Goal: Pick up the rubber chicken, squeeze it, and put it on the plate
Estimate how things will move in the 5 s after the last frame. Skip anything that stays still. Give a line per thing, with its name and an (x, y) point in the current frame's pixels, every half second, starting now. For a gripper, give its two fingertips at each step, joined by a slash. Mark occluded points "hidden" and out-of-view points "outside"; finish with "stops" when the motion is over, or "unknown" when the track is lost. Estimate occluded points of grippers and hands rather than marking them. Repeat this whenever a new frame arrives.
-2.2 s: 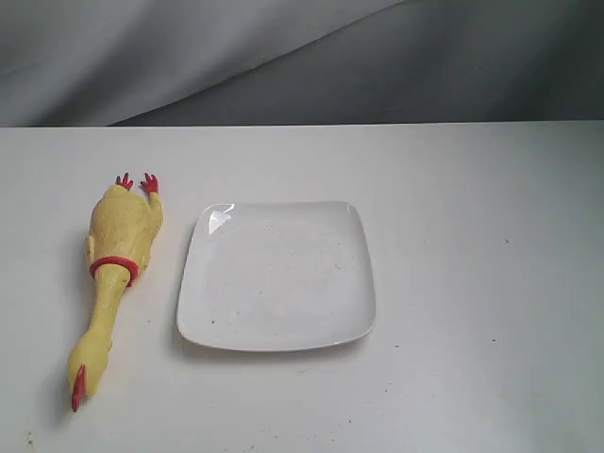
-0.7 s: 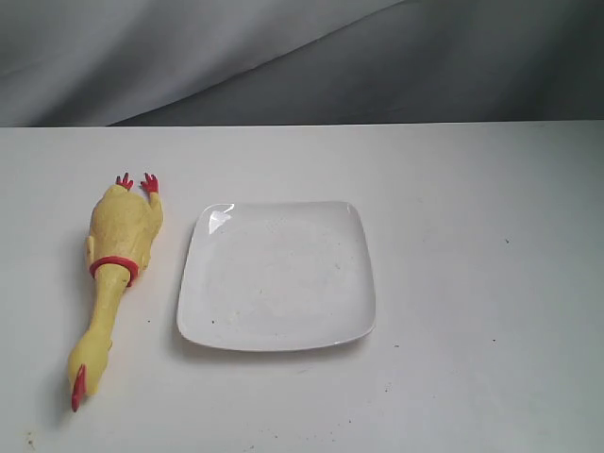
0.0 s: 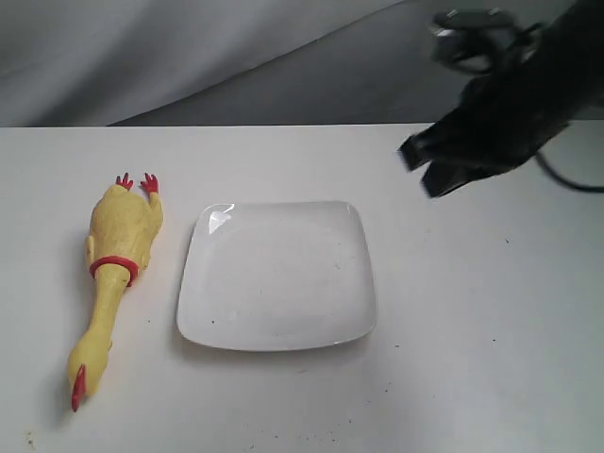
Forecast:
yellow rubber chicken: (114, 270) (114, 270) (112, 272) (104, 278) (102, 278) (102, 278) (102, 278) (86, 270) (77, 143) (153, 76) (262, 89)
robot's right gripper: (431, 191)/(431, 191) (210, 233)/(213, 231) (98, 298)/(144, 277) (74, 314)/(121, 295) (51, 319)/(102, 304) (55, 327)/(106, 309) (63, 321)/(114, 305) (78, 318)/(97, 313) (108, 224)/(120, 218) outside (386, 158)/(392, 144)

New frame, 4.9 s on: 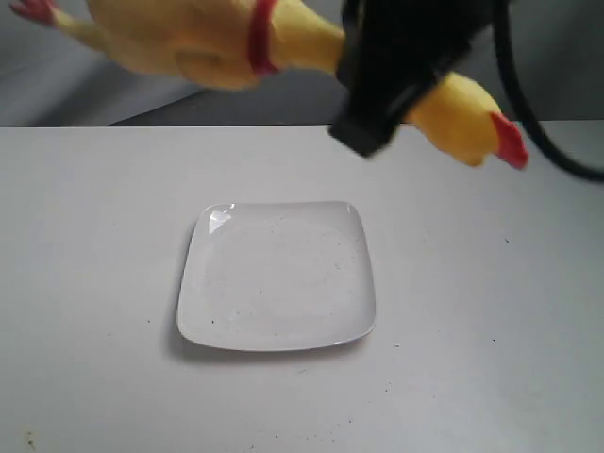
yellow rubber chicken: (260, 55) (274, 227) (255, 217) (236, 216) (258, 169) (257, 191) (257, 213) (257, 231) stops
robot's left gripper: outside outside outside outside outside/(5, 327) (132, 188)/(146, 288) (203, 184)/(198, 251) (203, 196)/(199, 243) (202, 192)/(198, 245) (200, 185)/(196, 249) (186, 190)/(186, 233)
robot's right gripper: (360, 96)/(368, 81) (375, 254)/(379, 240) (352, 250)/(357, 237) (343, 256)/(348, 244) (342, 223)/(348, 215) (307, 269)/(313, 263) (287, 274)/(293, 268) (286, 274)/(292, 268) (285, 273)/(291, 267) (286, 275)/(292, 270) (278, 272)/(283, 267)

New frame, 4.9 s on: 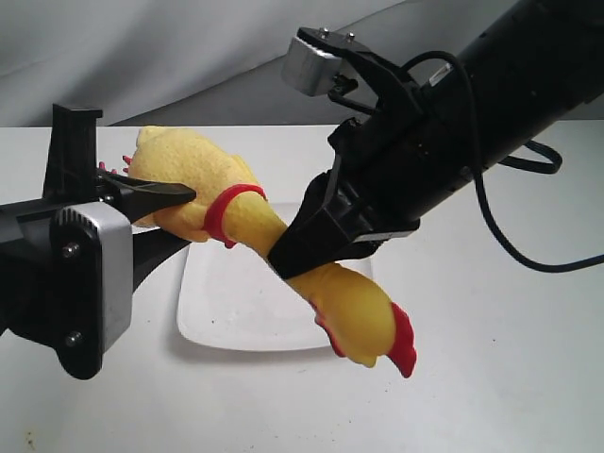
yellow rubber chicken: (250, 229) (263, 247) (270, 254) (276, 259) (269, 259) (262, 257) (262, 257) (263, 259) (267, 260) (265, 259) (262, 258)
robot's left gripper: (187, 190)/(186, 233) (187, 186)/(188, 239) (163, 161)/(173, 241) (172, 174)/(179, 236) (183, 166)/(190, 267) (197, 192)/(195, 252) (195, 199)/(194, 244) (189, 167)/(190, 267) (204, 199)/(203, 255) (202, 204)/(202, 250) (204, 174)/(202, 279)
robot's right gripper: (278, 270)/(284, 265) (280, 277)/(286, 272) (299, 307)/(304, 301) (303, 313)/(308, 306) (304, 311)/(308, 305) (298, 302)/(302, 297) (296, 300)/(300, 295) (300, 304)/(304, 299) stops

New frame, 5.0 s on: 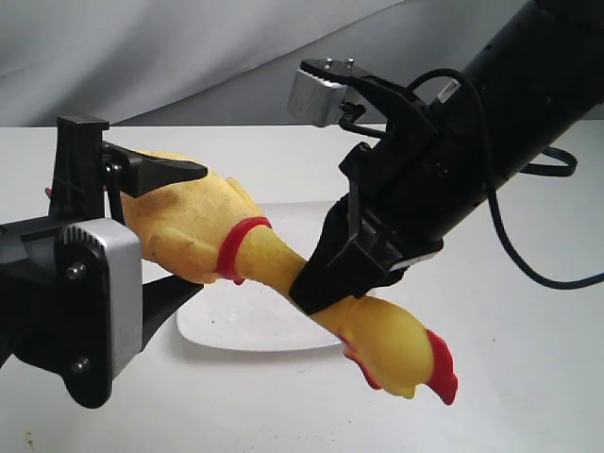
yellow rubber chicken: (262, 258) (263, 258) (264, 258) (263, 258) (262, 258) (246, 230) (249, 230) (259, 238) (269, 246) (275, 248) (275, 248)
robot's left gripper: (204, 174)/(202, 279) (204, 202)/(202, 253) (203, 205)/(202, 250) (204, 180)/(202, 273) (203, 205)/(202, 250) (199, 174)/(200, 269) outside outside stops
robot's right gripper: (300, 304)/(304, 298) (300, 304)/(304, 298) (300, 303)/(304, 298) (299, 301)/(303, 296) (299, 301)/(303, 296) (296, 295)/(301, 289) (295, 236)/(300, 232) (301, 273)/(306, 269) (316, 285)/(322, 280) (339, 199)/(357, 182) outside

